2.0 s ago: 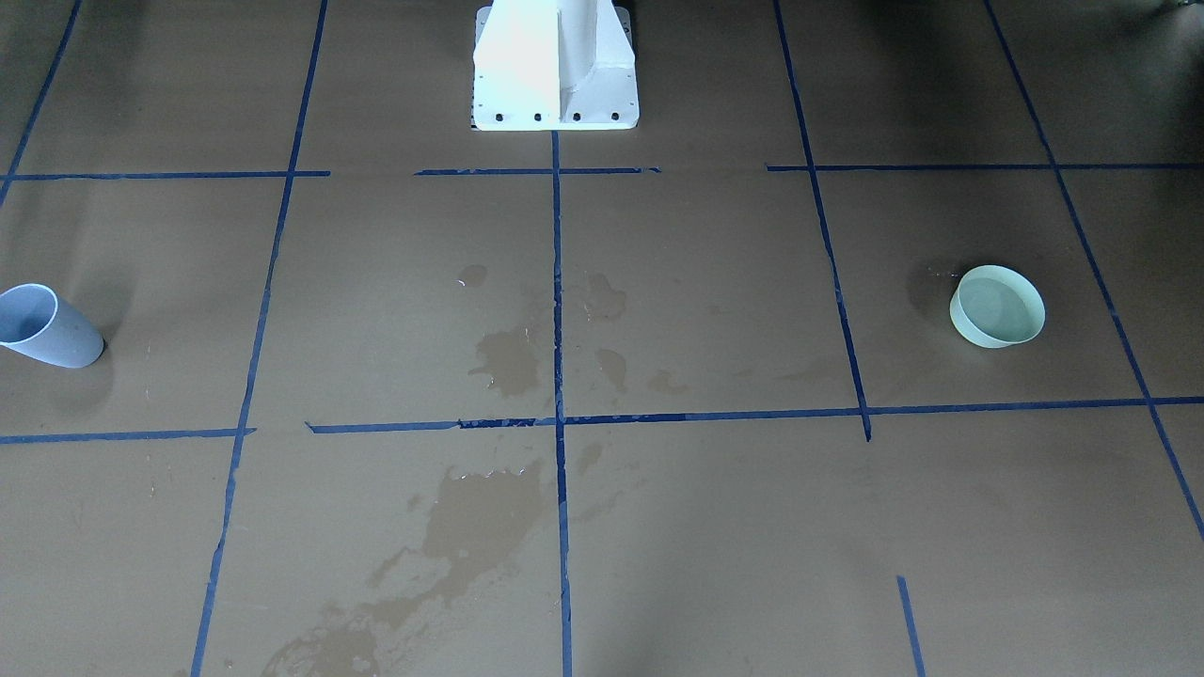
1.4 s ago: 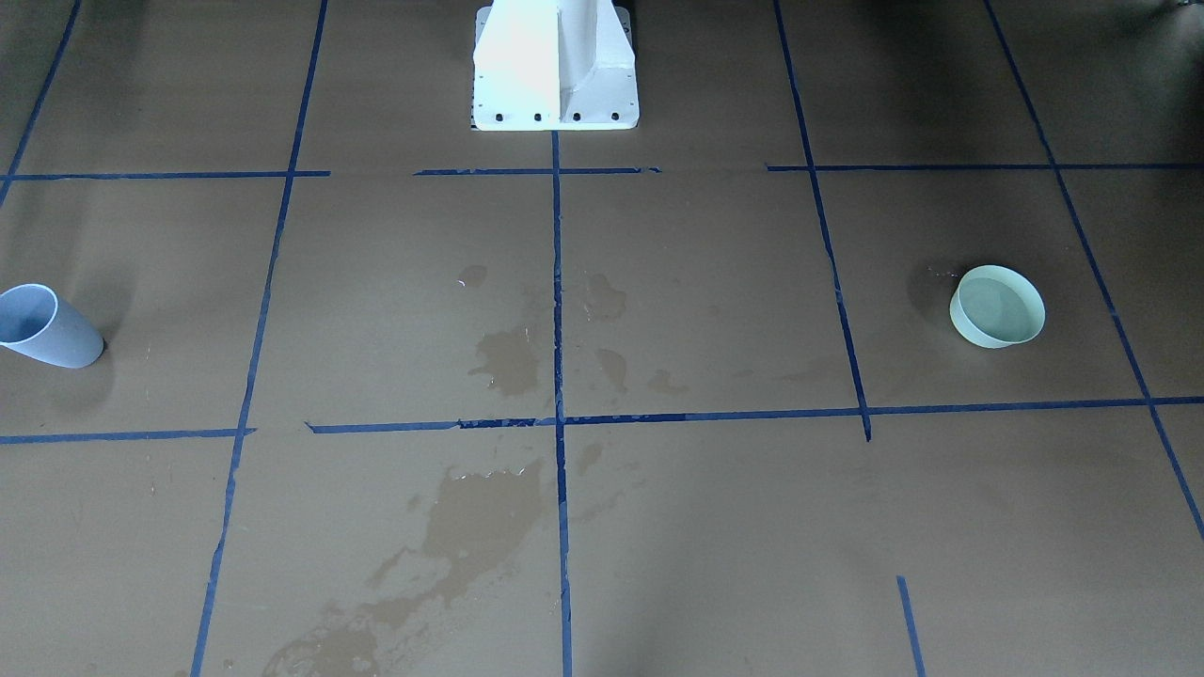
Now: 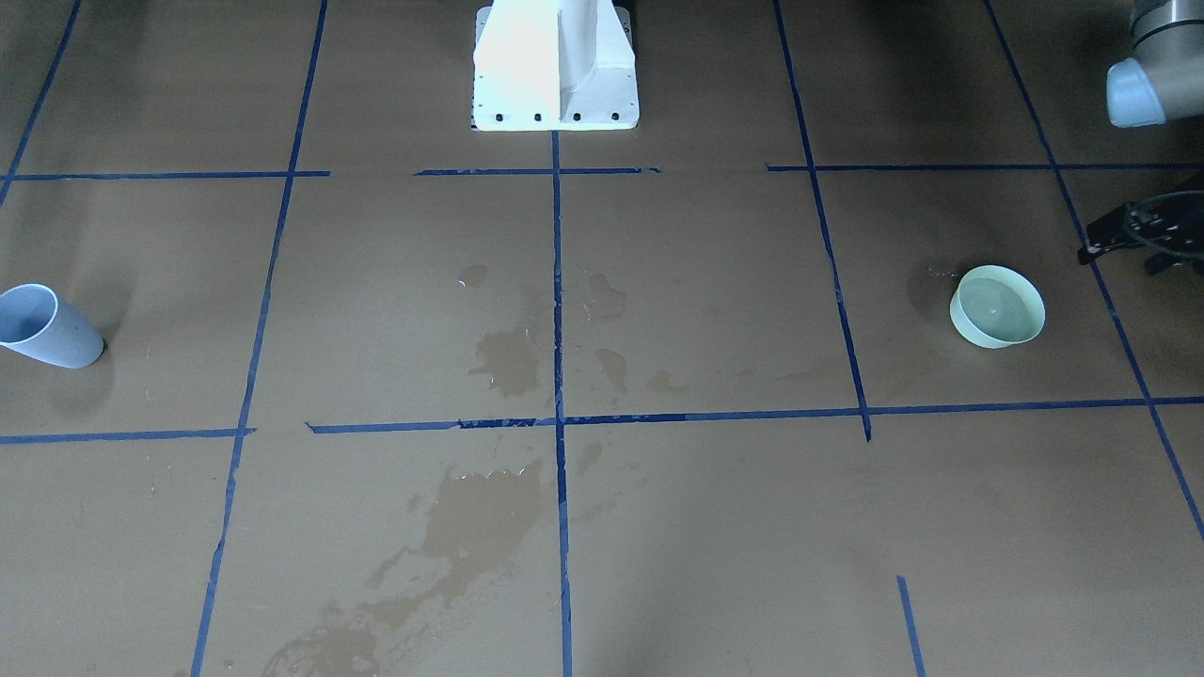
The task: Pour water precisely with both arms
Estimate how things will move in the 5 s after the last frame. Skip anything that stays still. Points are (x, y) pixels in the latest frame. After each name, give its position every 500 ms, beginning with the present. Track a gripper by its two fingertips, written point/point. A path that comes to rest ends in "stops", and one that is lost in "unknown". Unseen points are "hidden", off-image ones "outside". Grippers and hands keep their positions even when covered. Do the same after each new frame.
pale green bowl: (997, 307) (997, 307) (989, 307) (981, 308) (945, 309) (835, 311) (726, 314) (623, 311) (592, 314) (571, 318) (561, 320)
robot's left gripper: (1150, 267)/(1087, 257) (1079, 296)/(1023, 295) (1048, 302)/(998, 302) (1019, 305)/(1010, 305) (994, 314)/(992, 314) (908, 332)/(907, 332) (765, 320)/(763, 320) (664, 313)/(662, 312) (614, 319)/(613, 319) (605, 321)/(601, 321) (609, 321)/(584, 318)

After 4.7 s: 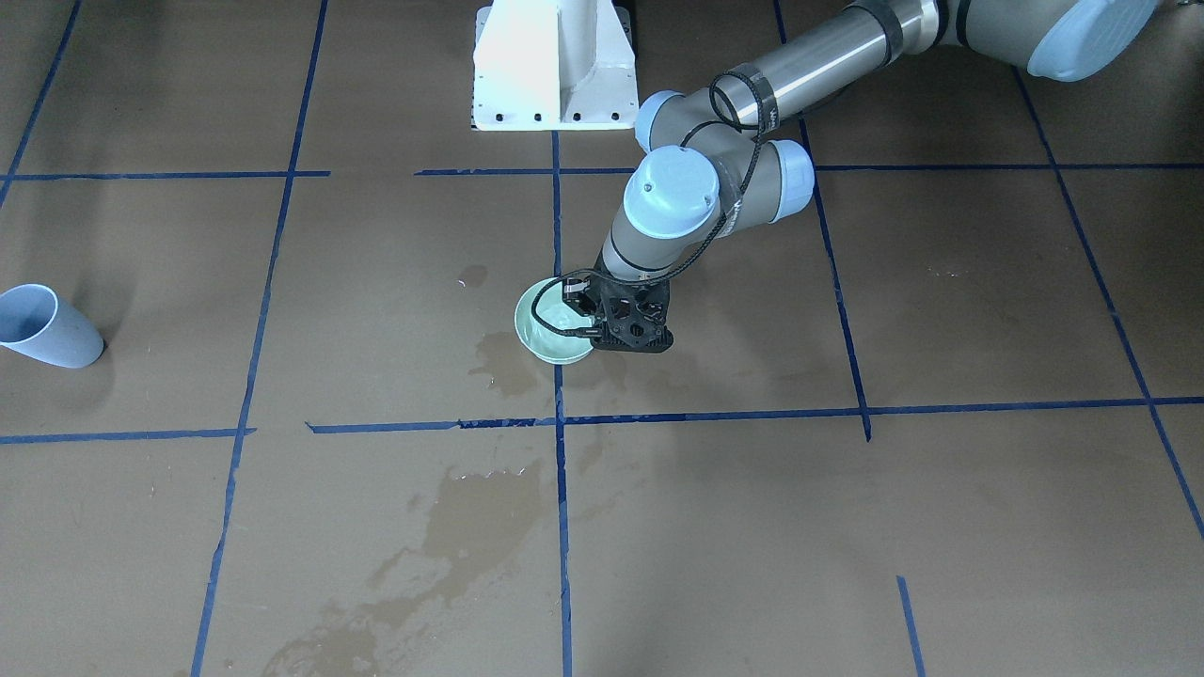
robot's left gripper: (603, 321)/(598, 320) (620, 320)/(568, 314) (630, 311)/(564, 301) (687, 290)/(620, 279) (727, 280)/(661, 268) (737, 278)/(671, 268) stops
robot's right gripper: outside outside outside outside (12, 214)/outside (25, 231)/outside (27, 246)/outside (41, 258)/outside (61, 269)/outside (83, 280)/(8, 283) (90, 297)/(15, 298)

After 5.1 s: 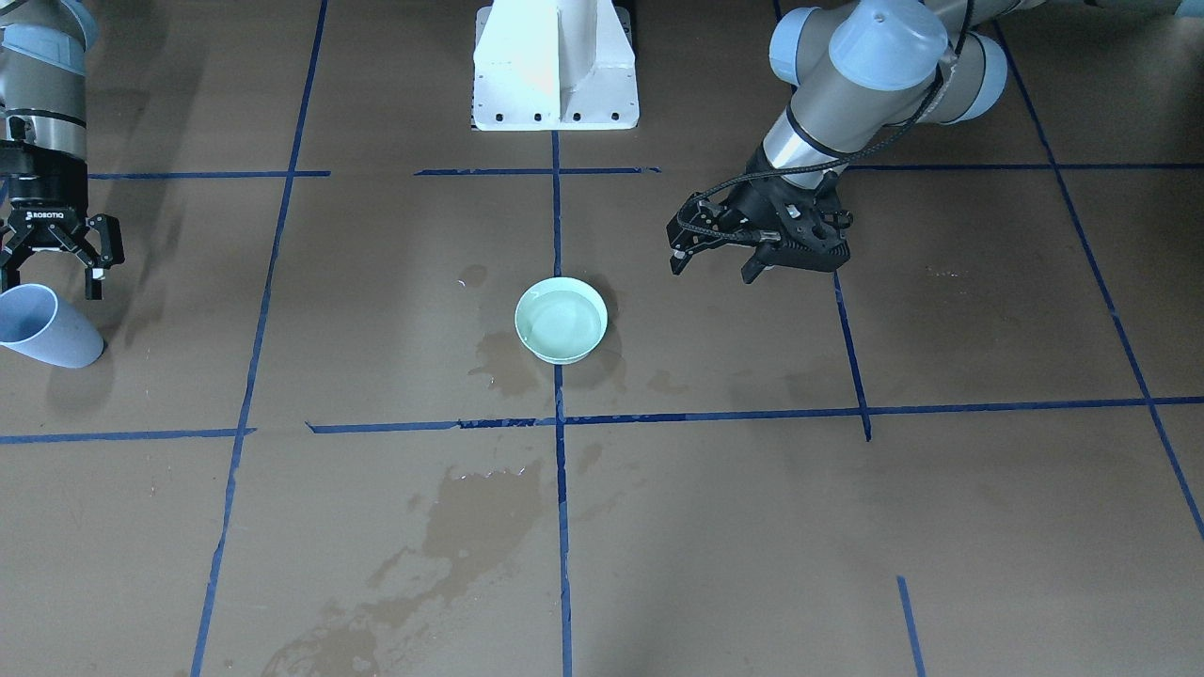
light blue cup: (49, 327) (49, 327) (49, 327) (49, 327) (49, 330) (50, 333) (51, 336) (62, 347) (84, 357) (145, 365) (287, 327)
robot's right gripper: (90, 299)/(15, 300) (107, 310)/(33, 311) (100, 315)/(27, 316) (89, 323)/(15, 323) (86, 333)/(12, 333) (82, 343)/(7, 341) (85, 356)/(20, 355) (81, 367)/(12, 368) (130, 379)/(57, 387) (235, 378)/(161, 393) (369, 330)/(302, 355)

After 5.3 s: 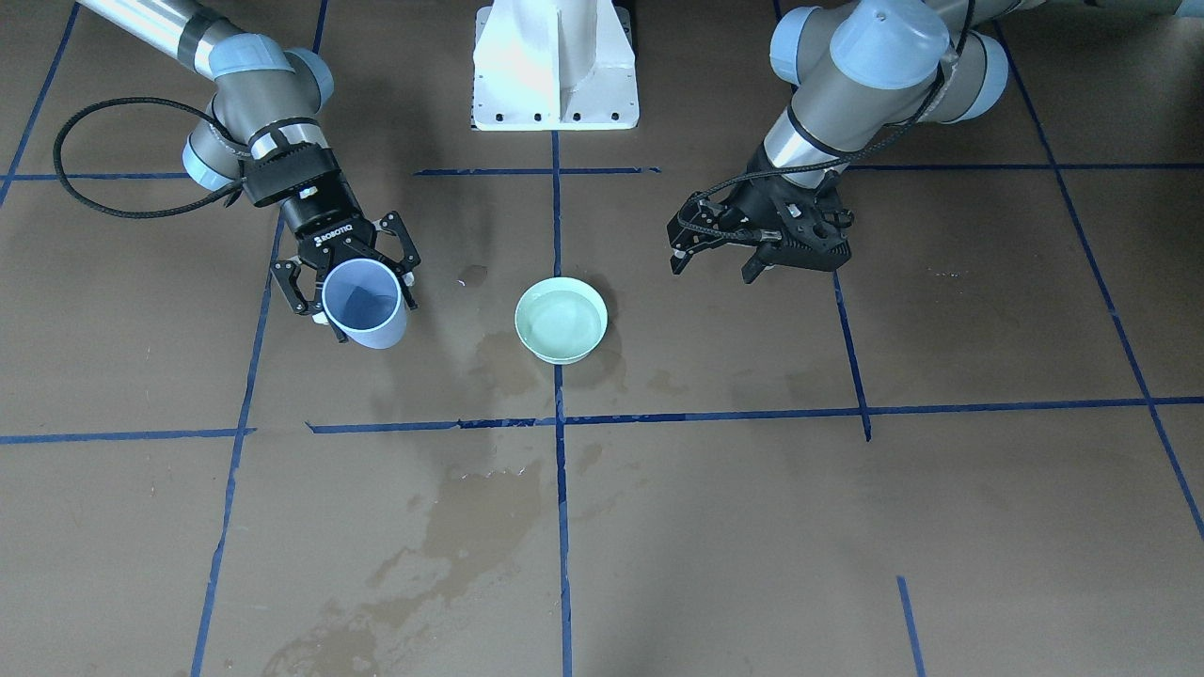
light blue cup: (365, 303) (413, 312) (440, 310) (467, 309) (479, 308) (484, 306) (486, 301) (487, 296) stops
robot's right gripper: (406, 314)/(343, 343) (447, 324)/(384, 348) (482, 330)/(422, 348) (506, 324)/(457, 338) (511, 322)/(476, 333) (502, 320)/(481, 327) (497, 318)/(488, 323) (495, 314)/(495, 317) (488, 312)/(497, 313) (493, 311)/(490, 311) (508, 309)/(483, 310)

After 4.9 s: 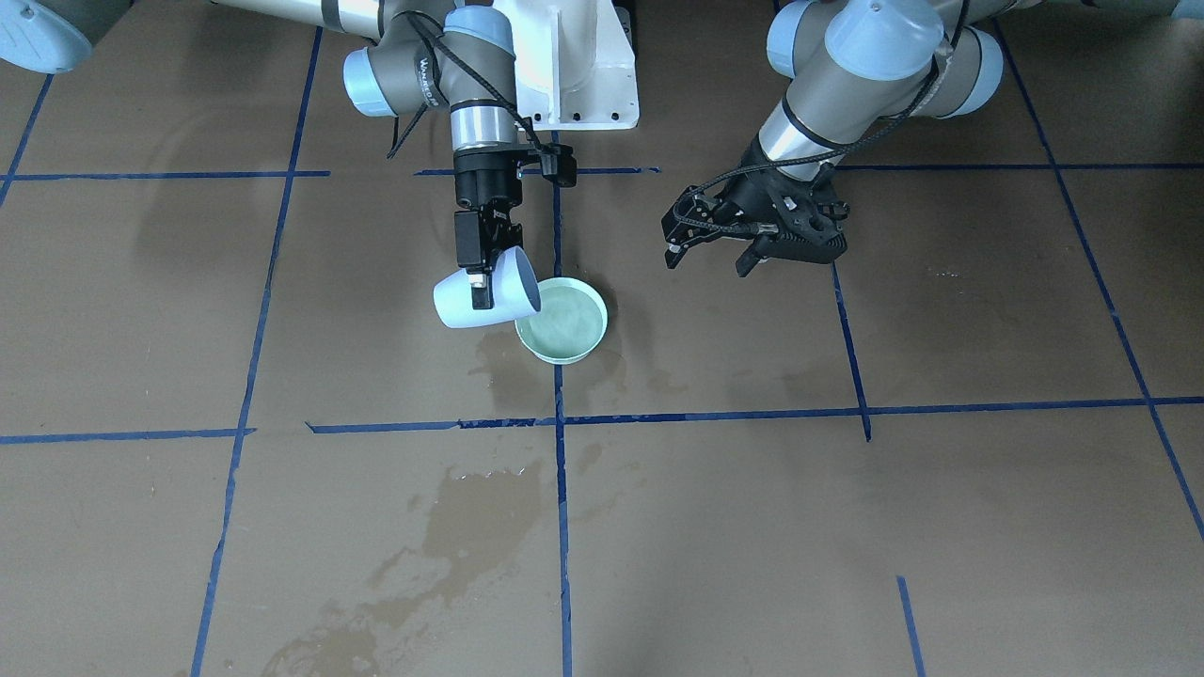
light blue cup: (487, 290) (479, 282) (471, 275) (345, 270) (216, 265) (143, 270) (108, 281) (74, 292) (60, 298) stops
robot's right gripper: (506, 309)/(485, 310) (514, 307)/(469, 311) (505, 298)/(443, 304) (424, 291)/(360, 301) (281, 286)/(218, 297) (134, 290)/(73, 297) (80, 305)/(21, 309) (92, 316)/(33, 320) (94, 314)/(29, 319) (87, 308)/(19, 314) (78, 298)/(10, 308)

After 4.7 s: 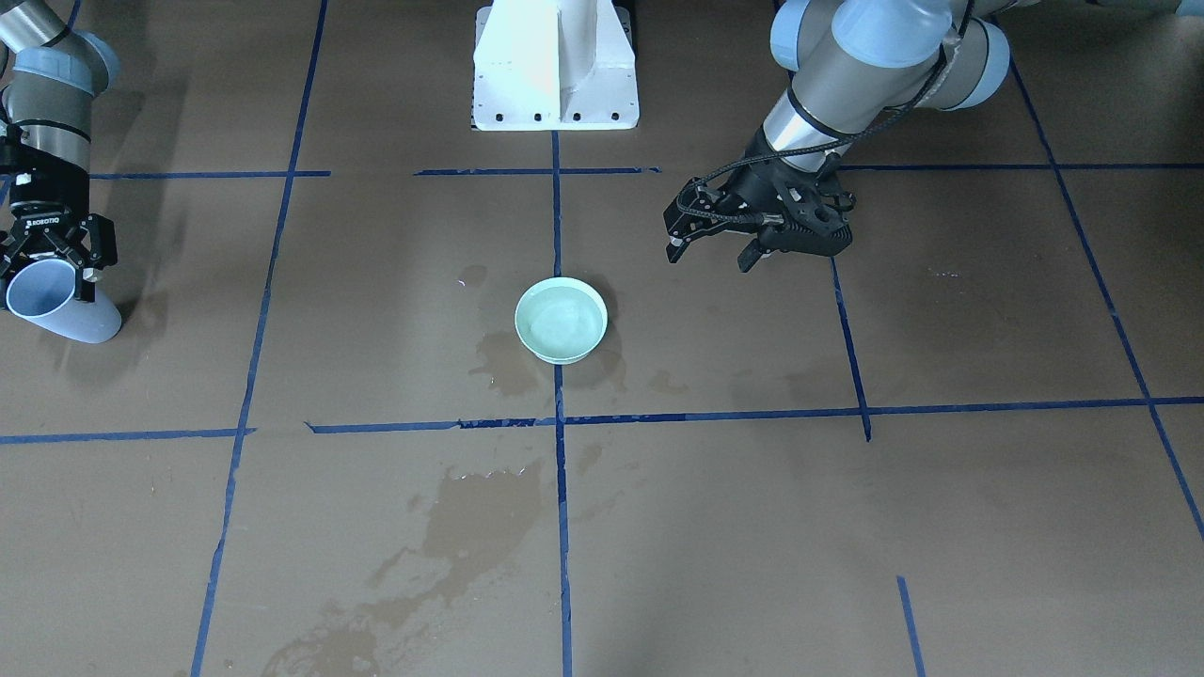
robot's left gripper: (738, 267)/(673, 258) (741, 264)/(676, 254) (735, 262)/(671, 255) (714, 267)/(651, 261) (688, 277)/(626, 276) (658, 301)/(595, 303) (641, 312)/(582, 320) (623, 316)/(590, 322) (613, 312)/(593, 315) (606, 310)/(596, 312) (602, 310)/(600, 311)
robot's right gripper: (82, 304)/(14, 311) (72, 295)/(3, 306) (47, 300)/outside outside outside outside outside outside outside outside outside

